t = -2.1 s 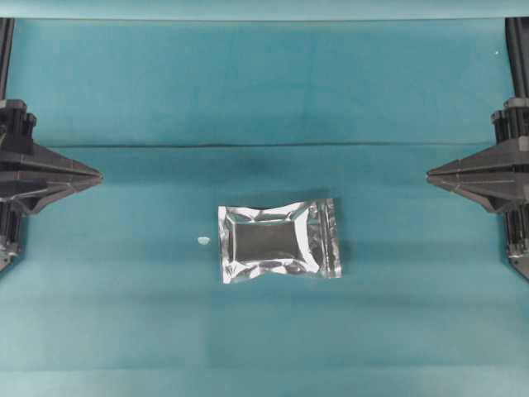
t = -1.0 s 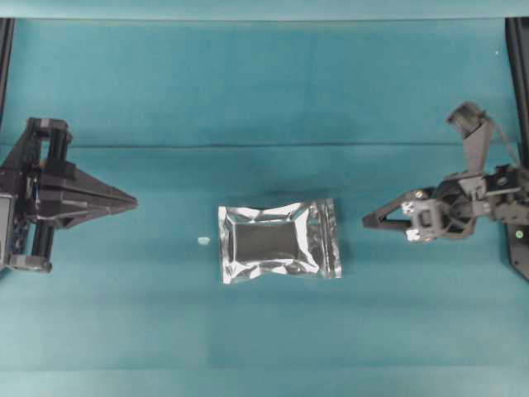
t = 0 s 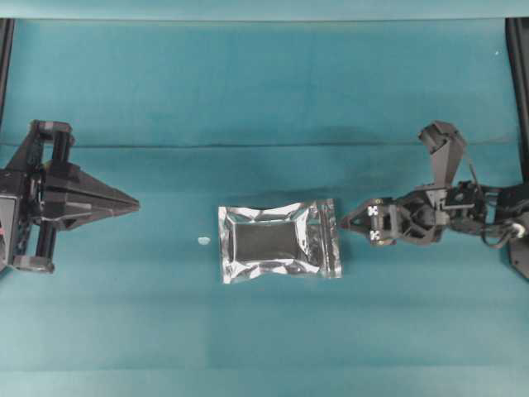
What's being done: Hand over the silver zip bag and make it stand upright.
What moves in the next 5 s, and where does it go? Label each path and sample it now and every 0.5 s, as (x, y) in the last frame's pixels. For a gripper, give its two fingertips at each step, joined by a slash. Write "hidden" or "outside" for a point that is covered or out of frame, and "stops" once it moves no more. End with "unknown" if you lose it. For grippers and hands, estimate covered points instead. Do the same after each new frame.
silver zip bag: (279, 241) (279, 241) (279, 241) (279, 241) (278, 241) (277, 241) (280, 240) (289, 235) (297, 231) (292, 224) (276, 222)
robot's left gripper: (140, 203)/(140, 203) (142, 200)/(142, 200) (143, 193)/(143, 193) (143, 193)/(143, 193) (142, 193)/(142, 193) (142, 193)/(142, 193) (142, 193)/(142, 193) (142, 193)/(142, 193) (142, 193)/(142, 193) (142, 193)/(142, 193) (128, 188)/(128, 188)
robot's right gripper: (338, 221)/(366, 219) (337, 229)/(363, 230) (332, 227)/(357, 229) (323, 228)/(349, 230) (307, 230)/(333, 231) (306, 235)/(323, 235) (308, 234)/(310, 234) (293, 226)/(296, 225) (299, 223)/(301, 219) (297, 202)/(298, 197) (267, 210)/(266, 205)

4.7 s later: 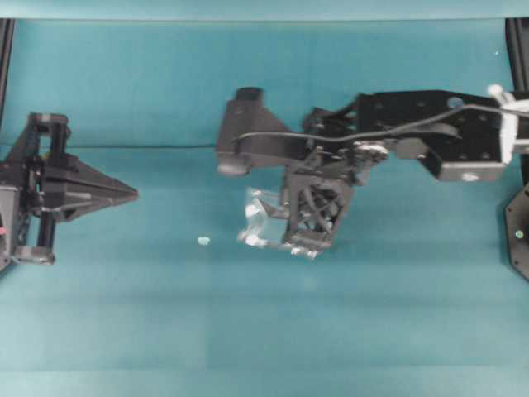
silver zip bag: (287, 222) (270, 222) (267, 215) (266, 215) (266, 212) stops
robot's left gripper: (138, 191)/(138, 191) (124, 190)/(124, 190) (123, 187)/(123, 187) (124, 170)/(122, 192) (156, 174)/(155, 227) (212, 188)/(216, 237) (254, 196)/(259, 243) (269, 195)/(275, 239) (272, 201)/(276, 228) (272, 207)/(274, 223) (271, 207)/(273, 224)
robot's right gripper: (286, 205)/(287, 200) (266, 212)/(266, 207) (265, 215)/(264, 210) (264, 220)/(263, 215) (263, 215)/(263, 210) (263, 211)/(263, 206) (263, 211)/(262, 206) (264, 209)/(263, 203) (266, 207)/(265, 202) (265, 207)/(264, 202) (271, 218)/(268, 196)

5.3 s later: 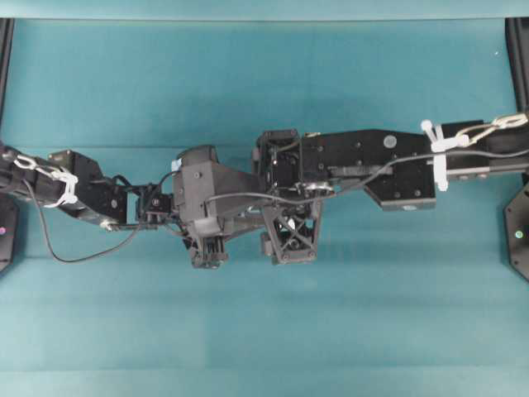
robot's right gripper: (273, 240)/(266, 183) (285, 238)/(279, 181) (327, 244)/(328, 184) (341, 233)/(347, 172) (368, 231)/(371, 169) (389, 229)/(393, 168) (398, 229)/(402, 169) stops

